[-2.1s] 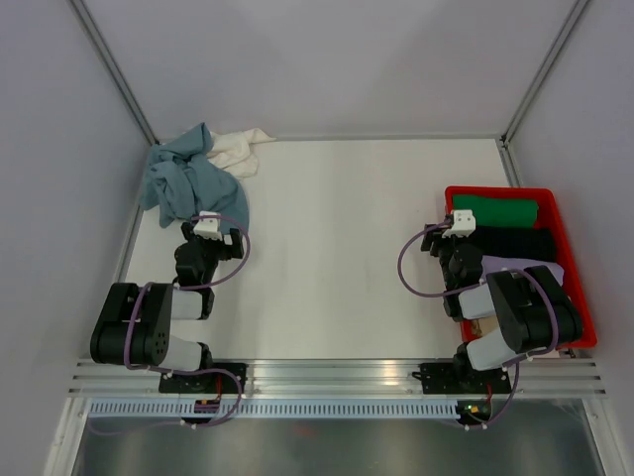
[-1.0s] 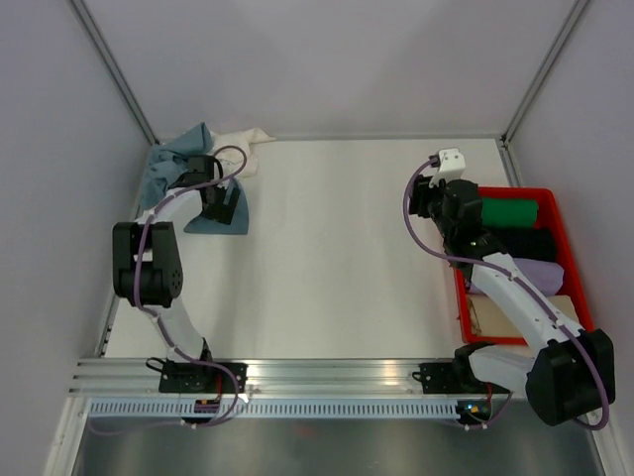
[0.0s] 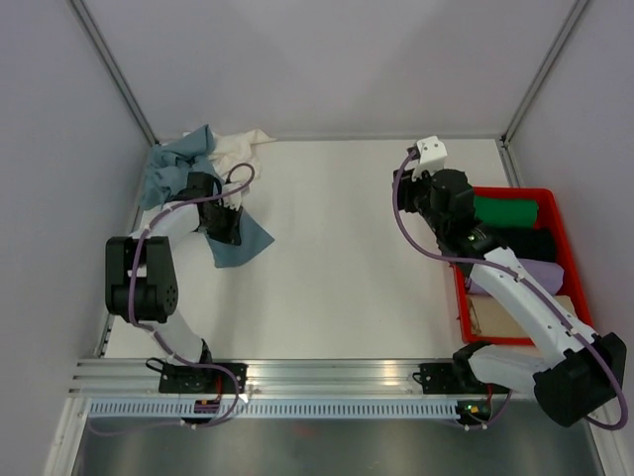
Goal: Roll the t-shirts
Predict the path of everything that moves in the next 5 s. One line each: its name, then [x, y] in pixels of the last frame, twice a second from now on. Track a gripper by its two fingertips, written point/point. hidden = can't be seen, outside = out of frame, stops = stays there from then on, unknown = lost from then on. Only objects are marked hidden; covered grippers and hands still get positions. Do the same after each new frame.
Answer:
blue-grey t-shirt: [201, 195] [198, 203] [198, 204] [198, 204] [215, 205] [287, 211] [360, 217] [370, 231] [360, 235] [354, 232] [348, 229]
cream t-shirt: [226, 156] [226, 163] [228, 166] [230, 168] [235, 170] [242, 174] [248, 178] [236, 170] [219, 159] stops
robot's left gripper: [241, 242]/[241, 242] [250, 241]/[250, 241] [248, 229]/[248, 229] [247, 224]/[247, 224] [215, 187]/[239, 200] [191, 186]/[220, 200] [206, 196]/[229, 204] [270, 214]/[279, 220] [193, 184]/[210, 186] [264, 161]/[287, 175] [287, 198]/[308, 213]
robot's right gripper: [393, 184]/[414, 177] [300, 214]/[320, 207] [238, 261]/[255, 245] [243, 239]/[243, 239] [240, 178]/[240, 178] [260, 55]/[260, 55] [386, 98]/[386, 98] [386, 122]/[386, 122] [345, 143]/[345, 143] [318, 119]/[318, 119] [378, 111]/[389, 110]

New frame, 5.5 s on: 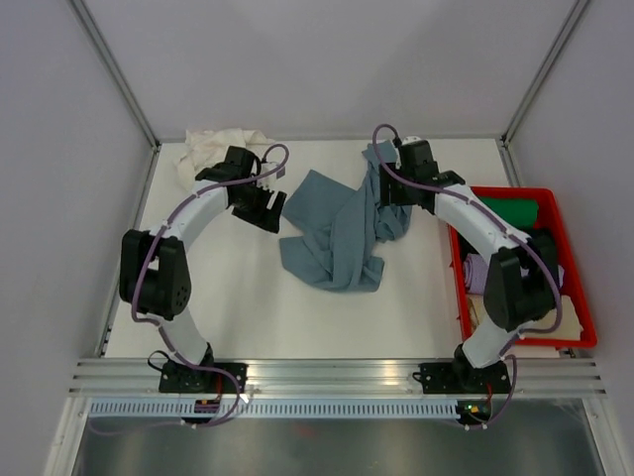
blue-grey t-shirt: [343, 227] [343, 227] [343, 226] [336, 213] [326, 208] [318, 222] [313, 238] [306, 248] [305, 241] [310, 225] [312, 216]
robot's left gripper: [258, 221]/[279, 231] [266, 241]/[285, 250] [287, 243]/[289, 244] [241, 199]/[241, 199] [160, 141]/[160, 141] [136, 101]/[136, 101] [198, 146]/[198, 146] [212, 194]/[212, 194] [214, 194]/[214, 194] [216, 207]/[216, 207] [223, 215]/[223, 215]
robot's right gripper: [381, 198]/[406, 196] [366, 266]/[386, 262] [370, 275]/[371, 275] [381, 207]/[381, 207] [431, 163]/[431, 163] [446, 105]/[446, 105] [368, 115]/[382, 112] [380, 240]/[406, 237] [388, 281]/[391, 281] [384, 143]/[404, 145] [370, 228]/[395, 226]

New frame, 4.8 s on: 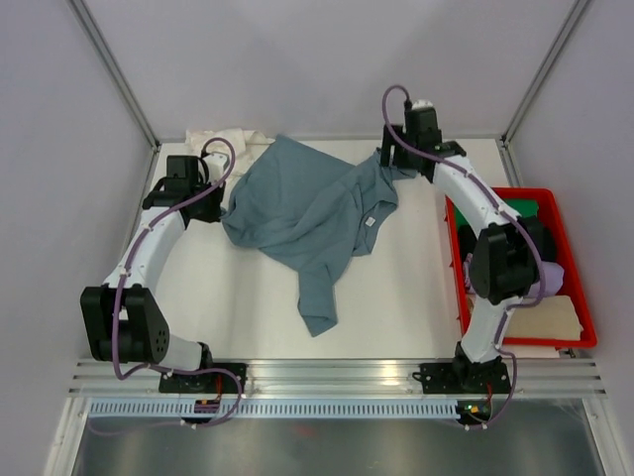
blue-grey t-shirt: [312, 216] [312, 216] [312, 216] [330, 224] [339, 223] [341, 221] [336, 211] [332, 204] [334, 215] [335, 225] [344, 221]
robot's left gripper: [220, 213]/[220, 213] [223, 215]/[223, 215] [219, 212]/[219, 212] [219, 216]/[219, 216] [228, 224]/[228, 224] [231, 230]/[231, 230] [221, 225]/[221, 225] [208, 235]/[216, 239] [244, 265]/[254, 284] [245, 294]/[250, 317] [259, 280]/[259, 280]
robot's right gripper: [384, 159]/[412, 160] [366, 252]/[384, 251] [362, 247]/[362, 247] [418, 218]/[418, 218] [423, 197]/[442, 200] [386, 273]/[412, 272] [400, 263]/[400, 263] [423, 204]/[423, 204] [413, 222]/[413, 222] [414, 223]/[414, 223] [421, 209]/[421, 209]

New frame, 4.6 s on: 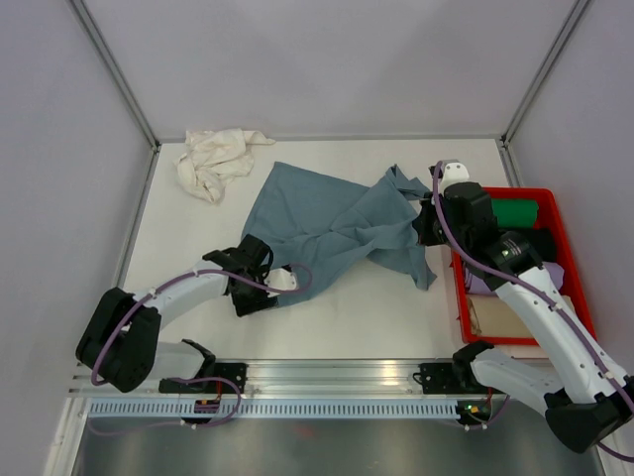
blue-grey t-shirt: [336, 227] [347, 219] [347, 213] [314, 184] [320, 196] [328, 209] [334, 220] [327, 230] [326, 226] [324, 222] [323, 221]
robot's left gripper: [247, 294]/[251, 312] [259, 247]/[259, 247] [196, 151]/[196, 151] [205, 108]/[205, 108] [169, 59]/[169, 59] [214, 237]/[214, 237] [213, 277]/[213, 277] [202, 287]/[202, 287] [209, 254]/[209, 254] [214, 244]/[214, 244] [202, 239]/[217, 247]
robot's right gripper: [415, 222]/[415, 222] [429, 215]/[429, 215] [473, 180]/[473, 180] [408, 87]/[408, 87] [474, 15]/[474, 15] [412, 254]/[412, 254] [399, 310]/[399, 310] [404, 291]/[404, 291] [391, 239]/[391, 239] [380, 215]/[385, 213] [402, 216]/[412, 214]

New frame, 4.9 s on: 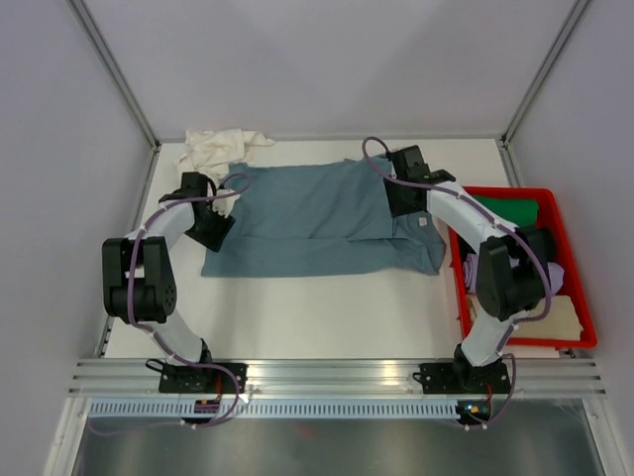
blue-grey t-shirt: [323, 221] [323, 221] [321, 219] [320, 218] [319, 218] [316, 219] [313, 221] [313, 223] [313, 235] [311, 250] [311, 252]
robot's left gripper: [204, 241]/[219, 249] [200, 252]/[219, 261] [198, 256]/[216, 264] [191, 253]/[212, 261] [194, 250]/[213, 256] [204, 252]/[204, 252] [199, 259]/[199, 259] [196, 262]/[196, 262] [186, 276]/[186, 276] [178, 299]/[191, 305] [178, 271]/[193, 276]
robot's right gripper: [395, 212]/[407, 209] [409, 252]/[425, 250] [432, 247]/[432, 247] [424, 248]/[435, 248] [419, 269]/[425, 269] [431, 265]/[431, 265] [420, 257]/[439, 261] [420, 275]/[420, 275] [430, 274]/[430, 274] [437, 270]/[448, 275] [377, 261]/[390, 262]

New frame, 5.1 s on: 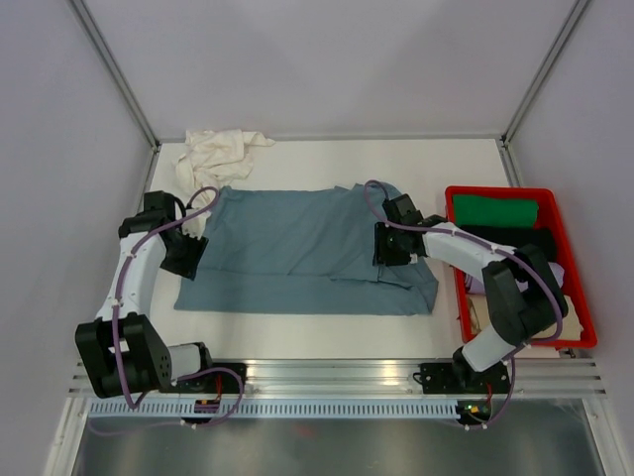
robot's right gripper: [373, 263]/[385, 263] [362, 254]/[369, 253] [356, 248]/[356, 248] [341, 240]/[352, 240] [344, 229]/[351, 226] [374, 272]/[386, 268] [360, 268]/[373, 261] [369, 258]/[378, 255] [395, 238]/[404, 236] [396, 228]/[399, 228] [387, 244]/[387, 244]

